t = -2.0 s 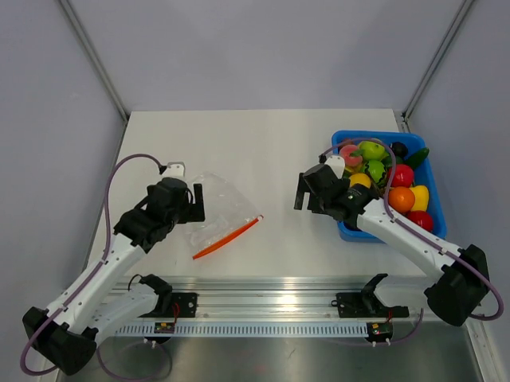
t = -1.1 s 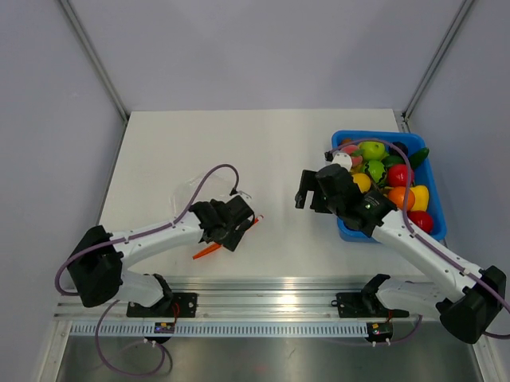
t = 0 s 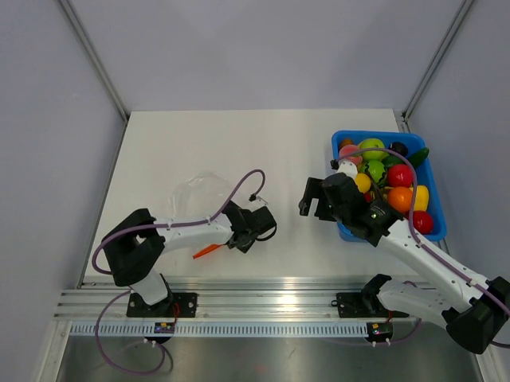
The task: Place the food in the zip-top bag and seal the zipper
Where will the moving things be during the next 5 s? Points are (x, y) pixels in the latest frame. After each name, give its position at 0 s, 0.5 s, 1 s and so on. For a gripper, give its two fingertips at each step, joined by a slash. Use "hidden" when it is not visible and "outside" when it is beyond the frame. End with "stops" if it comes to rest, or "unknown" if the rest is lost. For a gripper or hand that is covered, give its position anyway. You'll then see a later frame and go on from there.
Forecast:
clear zip-top bag with orange zipper: (214, 213) (213, 213) (212, 208) (220, 206) (237, 206) (253, 209) (259, 203) (240, 205) (241, 211) (242, 213) (254, 211)
robot's left gripper: (216, 225)/(236, 239) (214, 226)/(229, 236) (216, 223)/(224, 228) (224, 219)/(224, 219) (255, 209)/(255, 209) (266, 211)/(266, 211) (260, 197)/(260, 197) (242, 196)/(243, 196) (240, 206)/(248, 208) (246, 208)/(246, 208) (262, 206)/(262, 206)
robot's right gripper: (301, 204)/(328, 208) (302, 206)/(329, 210) (302, 208)/(328, 213) (301, 209)/(328, 214) (288, 207)/(313, 211) (273, 205)/(291, 208) (285, 203)/(285, 203) (268, 206)/(268, 206) (264, 211)/(264, 211) (277, 213)/(277, 213) (288, 213)/(303, 214)

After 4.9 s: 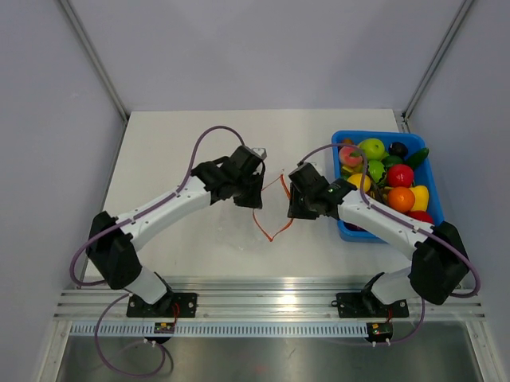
clear zip-top bag with orange zipper: (254, 212) (256, 205) (272, 200) (284, 202) (285, 202) (288, 201) (290, 201) (292, 200) (293, 199) (298, 198) (303, 199)
yellow lemon: (359, 185) hidden (357, 185) (355, 186) (353, 190) (352, 188) (323, 192) (317, 197) (274, 212) (281, 210) (284, 209)
robot's left gripper: (261, 206)/(261, 206) (264, 199)/(264, 199) (283, 191)/(283, 191) (299, 196)/(299, 196) (302, 196)/(302, 196) (304, 195)/(304, 195) (306, 194)/(306, 194) (308, 194)/(308, 194) (307, 195)/(307, 195) (303, 190)/(303, 190) (292, 196)/(296, 197)
robot's right gripper: (289, 214)/(299, 215) (322, 175)/(349, 184) (348, 180)/(370, 197) (346, 176)/(365, 192) (353, 180)/(368, 192) (348, 178)/(363, 190) (315, 182)/(331, 190) (312, 182)/(334, 193) (322, 182)/(339, 190) (328, 197)/(328, 197) (327, 191)/(327, 191)

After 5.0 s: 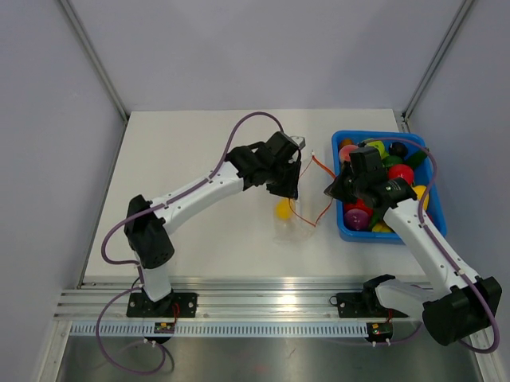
purple onion: (356, 219) (356, 219) (356, 219) (356, 219) (356, 219) (356, 219) (356, 218) (357, 205) (350, 184) (313, 194) (285, 225)
robot's left gripper: (292, 196)/(296, 197) (286, 188)/(286, 188) (284, 187)/(284, 187) (285, 189)/(285, 189) (286, 190)/(286, 190) (285, 190)/(285, 190) (285, 190)/(285, 190) (290, 186)/(290, 186) (298, 190)/(298, 190) (300, 192)/(300, 192) (303, 189)/(303, 189)
robot's right gripper: (327, 191)/(327, 191) (327, 193)/(328, 193) (337, 191)/(361, 202) (347, 206)/(373, 220) (345, 199)/(369, 213) (349, 206)/(374, 222) (349, 212)/(369, 226) (357, 200)/(379, 215) (344, 172)/(366, 184) (311, 179)/(333, 188) (324, 174)/(349, 183)

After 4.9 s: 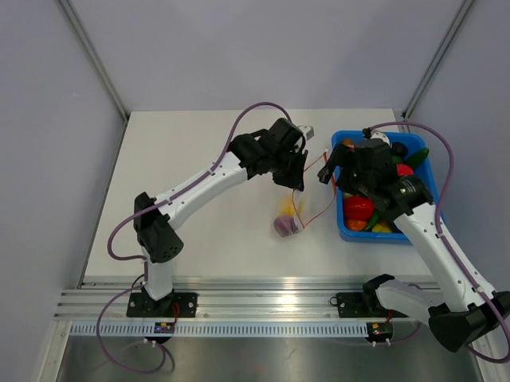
red bell pepper: (359, 208) (359, 208) (358, 207) (357, 204) (363, 189) (355, 173) (327, 175) (321, 180) (302, 209) stops
robot's right gripper: (320, 174)/(347, 184) (354, 196)/(377, 211) (351, 200)/(372, 217) (357, 199)/(371, 212) (367, 185)/(382, 199) (360, 163)/(376, 175) (321, 170)/(339, 177) (318, 174)/(344, 183) (345, 172)/(370, 181) (365, 187)/(392, 189) (357, 189)/(380, 182)

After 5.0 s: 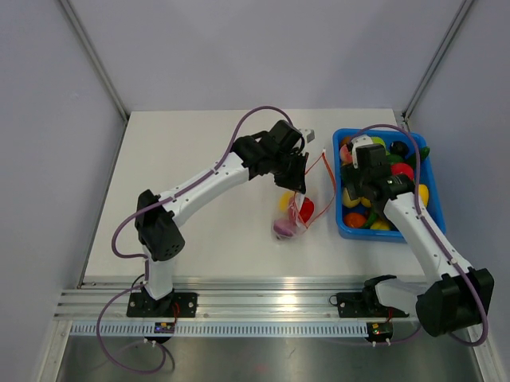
yellow lemon: (289, 202) (289, 202) (289, 202) (291, 202) (292, 202) hidden (284, 198) (288, 196) (294, 195) (298, 193) (298, 192)
purple onion: (284, 228) (283, 228) (283, 228) (284, 228) (282, 226) (281, 217) (267, 211) (270, 216) (273, 209) stops
red bell pepper: (301, 210) (301, 210) (301, 210) (303, 209) (303, 209) (304, 209) (289, 211) (290, 209) (293, 209) (298, 207) (296, 206)
grey toy fish: (384, 207) (381, 205) (377, 203) (376, 172) (356, 166) (318, 188) (305, 199) (310, 199) (303, 203) (315, 208) (312, 213)
robot's left gripper: (304, 191)/(304, 191) (302, 192)/(302, 192) (301, 192)/(301, 192) (302, 187)/(302, 187) (301, 183)/(301, 183) (302, 182)/(302, 182) (303, 184)/(303, 184) (304, 186)/(304, 186) (306, 180)/(306, 180) stops
robot's right gripper: (357, 189)/(380, 182) (361, 189)/(374, 185) (372, 183)/(372, 183) (391, 144)/(391, 144) (373, 142)/(373, 142) (330, 167)/(330, 167) (317, 180)/(317, 180) (329, 175)/(329, 175) (315, 184)/(315, 184) (321, 180)/(340, 189) (331, 211)/(344, 217)

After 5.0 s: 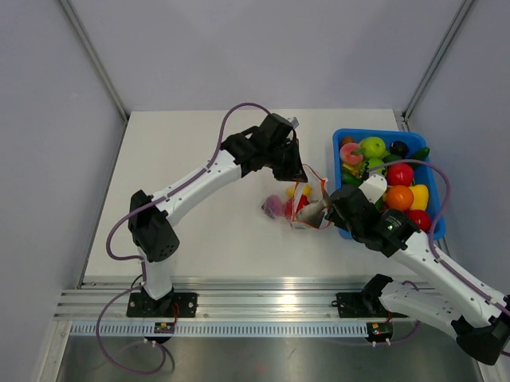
clear zip-top bag with orange zipper: (298, 201) (297, 201) (293, 168) (296, 185) (284, 191) (284, 194) (285, 195) (287, 195) (290, 192) stops
yellow lemon: (298, 192) (298, 192) (296, 161) (300, 188) (274, 185) (280, 185) (283, 186) (282, 187) (289, 184) stops
purple onion: (273, 206) (273, 206) (281, 194) (295, 220) (263, 215) (258, 213) (257, 213) (258, 213) (263, 209) stops
red bell pepper: (296, 206) (296, 206) (292, 174) (300, 196) (274, 197) (275, 197) (276, 198) (276, 199) (281, 196) stops
grey toy fish: (312, 213) (312, 214) (297, 187) (305, 199) (288, 204) (288, 208) (289, 209) (290, 210) (293, 208) stops
orange fruit: (399, 198) (399, 198) (399, 198) (399, 198) (399, 198) (399, 198) (399, 198) (398, 198) (391, 192) (349, 172) (308, 173)
robot's left gripper: (306, 179)/(306, 179) (306, 179)/(306, 179) (278, 158)/(278, 158) (271, 171)/(271, 171) (276, 174)/(276, 174) (279, 175)/(279, 175) (283, 176)/(283, 176) (285, 176)/(285, 176) (287, 173)/(287, 173) stops
robot's right gripper: (330, 209)/(345, 215) (325, 222)/(325, 222) (311, 176)/(311, 176) (318, 174)/(318, 174) (310, 189)/(317, 190) (367, 165)/(395, 178) (397, 187)/(422, 205) (394, 187)/(412, 202) (388, 181)/(405, 196) (346, 162)/(362, 172) (301, 165)/(319, 172)

